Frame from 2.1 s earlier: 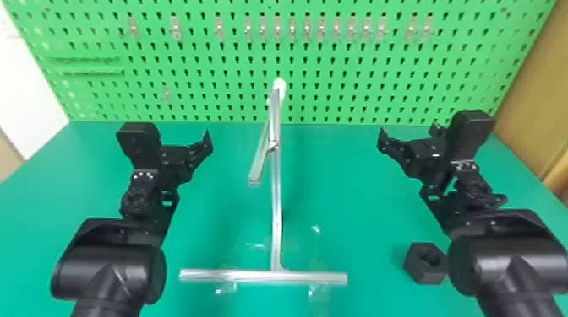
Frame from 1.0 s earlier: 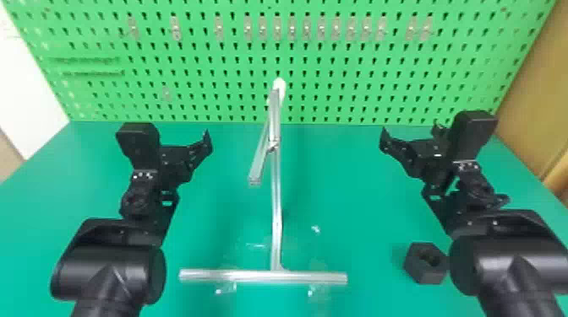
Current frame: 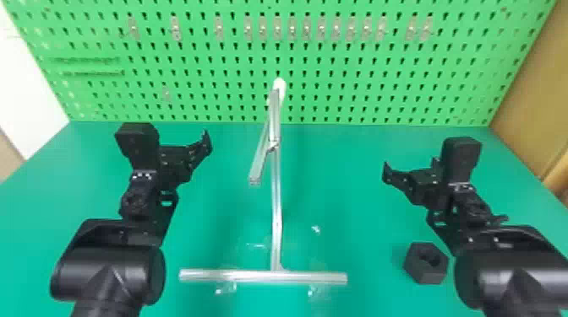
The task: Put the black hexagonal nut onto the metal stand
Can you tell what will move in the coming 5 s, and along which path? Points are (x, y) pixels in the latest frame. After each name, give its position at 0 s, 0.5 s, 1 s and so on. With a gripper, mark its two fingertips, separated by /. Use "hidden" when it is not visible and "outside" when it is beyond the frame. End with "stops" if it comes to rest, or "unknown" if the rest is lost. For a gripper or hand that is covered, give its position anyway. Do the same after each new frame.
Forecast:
robot's right gripper: (387, 161)/(431, 157) (391, 184)/(434, 179) (401, 207)/(443, 202) (412, 226)/(454, 223) (420, 241)/(461, 238) (424, 250)/(466, 247) (426, 252)/(468, 249) (426, 255)/(467, 252) (429, 254)/(457, 252) (434, 253)/(446, 252) (432, 252)/(443, 250)

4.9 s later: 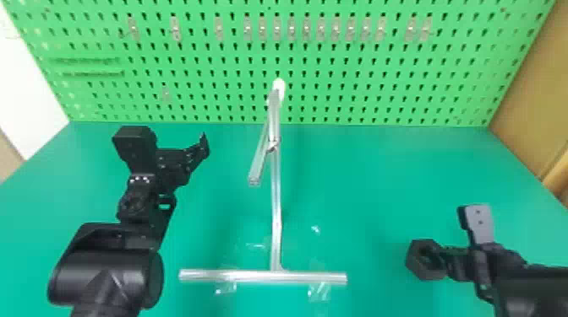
black hexagonal nut: (428, 259) (427, 239) (425, 199) (424, 158) (417, 126) (411, 94) (378, 81) (342, 75) (314, 70) (299, 70) (289, 73)
robot's right gripper: (432, 252)/(444, 251) (431, 230)/(443, 228) (430, 188)/(442, 185) (429, 147)/(441, 143) (424, 107)/(436, 103) (412, 80)/(424, 75) (379, 67)/(389, 62) (339, 62)/(349, 56) (309, 54)/(319, 48) (298, 56)/(307, 49) (288, 57)/(297, 51)

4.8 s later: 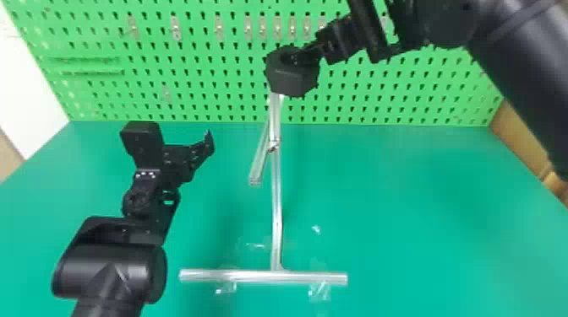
black hexagonal nut: (292, 72) (285, 76) (279, 79) (277, 84) (275, 89) (274, 92) (273, 96) (275, 109) (280, 131) stops
robot's right gripper: (291, 57)/(301, 51) (284, 60)/(293, 54) (278, 65)/(288, 59) (275, 70)/(284, 64) (274, 75)/(283, 69) (273, 79)/(282, 73) (272, 81)/(281, 76) (268, 86)/(288, 73) (266, 88)/(299, 68) (268, 85)/(301, 66) (290, 55)/(326, 45)

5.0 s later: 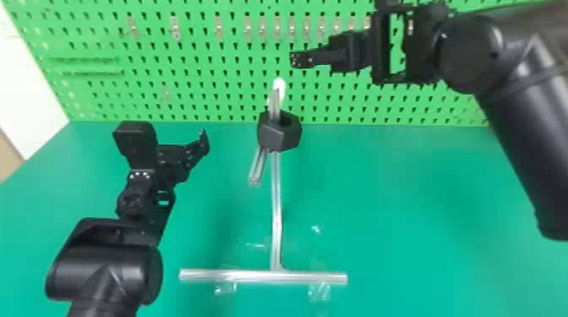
robot's right gripper: (290, 55)/(326, 45) (323, 54)/(359, 53) (363, 80)/(401, 84) (382, 100)/(424, 103) (383, 120)/(426, 120) (382, 132)/(427, 126) (387, 137)/(433, 134) (387, 137)/(433, 135) (390, 138)/(436, 136) stops

